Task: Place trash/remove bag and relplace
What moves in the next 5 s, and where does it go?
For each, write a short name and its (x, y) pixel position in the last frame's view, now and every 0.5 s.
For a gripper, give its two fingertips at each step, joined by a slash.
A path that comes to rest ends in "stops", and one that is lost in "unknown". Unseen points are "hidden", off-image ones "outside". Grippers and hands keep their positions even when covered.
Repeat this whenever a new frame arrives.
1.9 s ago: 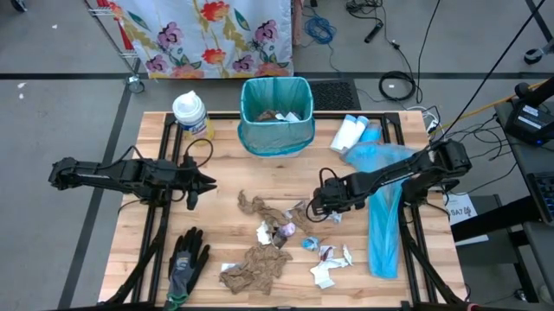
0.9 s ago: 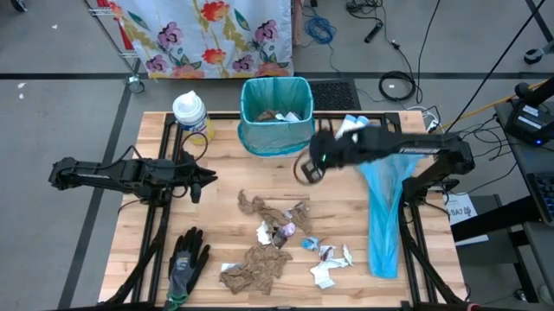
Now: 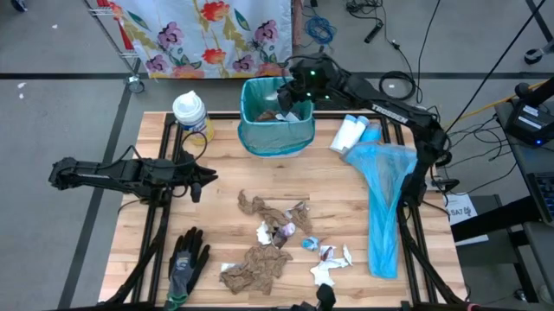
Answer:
small white paper scrap: (273, 96) (266, 110) stops
twisted brown paper strip: (250, 204) (250, 204) (250, 204) (250, 204) (250, 204) (254, 206) (253, 171) (253, 136) (264, 99) (267, 109) (266, 113)
robot's left gripper: (217, 173)/(219, 177) (218, 177)/(219, 181) (227, 181)/(228, 186) (240, 194)/(240, 200) (244, 205)/(243, 210) (252, 209)/(252, 209) (248, 184)/(248, 184) (250, 141)/(250, 142) (261, 101)/(262, 103) (256, 98)/(260, 105) (239, 136)/(241, 143)
robot's right gripper: (278, 91)/(280, 89) (295, 93)/(300, 90) (328, 150)/(334, 145) (312, 190)/(317, 186) (315, 209)/(320, 205) (316, 219)/(322, 216) (317, 215)/(323, 211) (307, 214)/(311, 210) (295, 194)/(298, 192) (295, 192)/(297, 191) (295, 203)/(296, 201)

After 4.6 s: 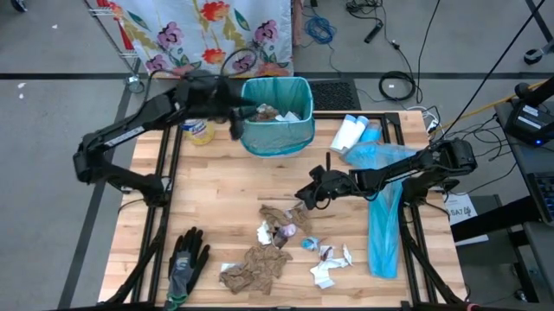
black and white wrapper: (294, 210) (294, 210) (293, 211) (293, 211) (291, 208) (289, 205) (288, 202) (289, 202) (291, 209) (299, 203) (298, 187)
small brown paper piece: (300, 217) (300, 217) (300, 217) (300, 217) (299, 216) (299, 214) (298, 213) (299, 213) (303, 217) (320, 218) (333, 215)
crumpled brown paper wad: (274, 216) (274, 216) (274, 216) (274, 216) (274, 216) (274, 216) (274, 216) (273, 216) (275, 220) (285, 222) (285, 220)
pink crumpled ball: (288, 230) (288, 230) (288, 230) (288, 230) (288, 230) (288, 230) (288, 230) (288, 230) (290, 233) (296, 245) (298, 250)
robot's left gripper: (255, 105)/(257, 112) (237, 143)/(239, 149) (231, 159)/(233, 164) (223, 167)/(225, 171) (213, 180)/(215, 183) stops
robot's right gripper: (295, 195)/(297, 193) (295, 204)/(296, 202) (298, 196)/(299, 192) (295, 204)/(295, 199) (298, 212)/(298, 208) (288, 208)/(288, 203) (281, 195)/(285, 191) (282, 193)/(293, 187) (284, 206)/(291, 203) (290, 192)/(290, 192) (287, 150)/(287, 150)

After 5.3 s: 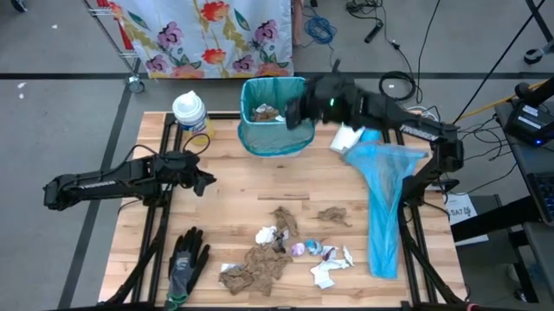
small brown paper piece: (333, 215) (333, 215) (333, 215) (333, 215) (333, 215) (333, 215) (317, 207) (294, 171) (285, 88) (284, 105) (284, 105)
robot's right gripper: (287, 101)/(287, 101) (283, 84)/(286, 83) (301, 98)/(308, 93) (328, 175)/(334, 169) (331, 210)/(336, 203) (333, 215)/(335, 208) (327, 212)/(327, 212) (292, 166)/(292, 166) (291, 88)/(292, 87) (295, 89)/(300, 85) (313, 142)/(318, 137)

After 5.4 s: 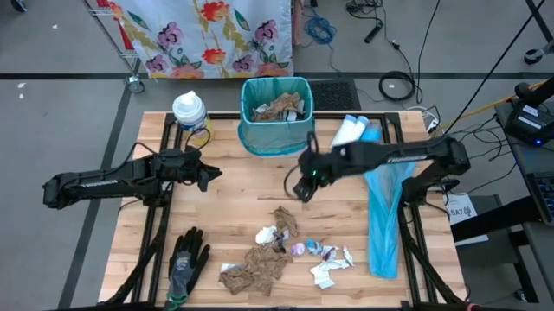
crumpled brown paper wad: (285, 220) (285, 220) (286, 221) (293, 198) (293, 136) (290, 92) (282, 106) stops
robot's left gripper: (220, 170)/(223, 174) (221, 174)/(223, 178) (220, 177)/(222, 181) (220, 177)/(222, 181) (222, 177)/(224, 181) (232, 189)/(233, 193) (237, 193)/(239, 198) (237, 221)/(239, 228) (220, 252)/(221, 261) (224, 272)/(224, 281) (230, 275)/(230, 283)
robot's right gripper: (299, 186)/(305, 181) (287, 218)/(292, 214) (289, 221)/(289, 220) (303, 194)/(303, 194) (299, 129)/(299, 129) (294, 90)/(295, 90) (290, 95)/(295, 89) (305, 136)/(309, 128) (291, 218)/(295, 211) (303, 257)/(306, 252) (310, 265)/(313, 259)

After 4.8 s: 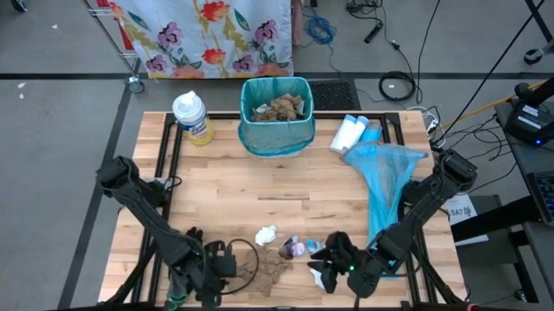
long brown paper towel: (257, 275) (257, 275) (263, 264) (272, 217) (280, 147) (271, 91) (272, 107) stops
robot's left gripper: (230, 275)/(229, 283) (234, 283)/(234, 286) (250, 270)/(250, 270) (265, 221)/(265, 221) (273, 144)/(273, 144) (258, 89)/(260, 91) (263, 104)/(266, 111) (268, 173)/(270, 180) (266, 211)/(270, 216) (267, 230)/(271, 234) (274, 228)/(274, 228)
robot's right gripper: (308, 263)/(311, 257) (313, 257)/(316, 251) (320, 251)/(322, 245) (322, 240)/(322, 236) (326, 228)/(326, 226) (322, 218)/(322, 217) (321, 216)/(321, 215) (321, 217)/(322, 215) (322, 221)/(323, 219) (325, 228)/(325, 226) (327, 233)/(328, 231)

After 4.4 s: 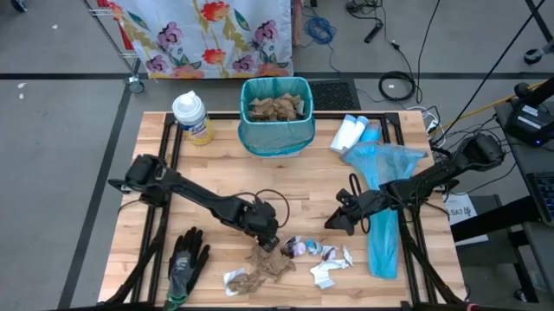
robot's left gripper: (265, 228)/(270, 233) (274, 232)/(274, 232) (274, 175)/(274, 175) (264, 104)/(264, 104) (263, 85)/(268, 91) (256, 120)/(260, 128) (244, 177)/(249, 184) (234, 235)/(241, 239) (227, 263)/(234, 266) (229, 278)/(236, 281) (234, 279)/(234, 279)
robot's right gripper: (324, 227)/(325, 225) (327, 233)/(327, 231) (327, 231)/(327, 229) (323, 221)/(324, 220) (322, 214)/(322, 213) (322, 214)/(322, 213) (322, 215)/(322, 213) (322, 217)/(323, 215) (322, 218)/(323, 216) stops

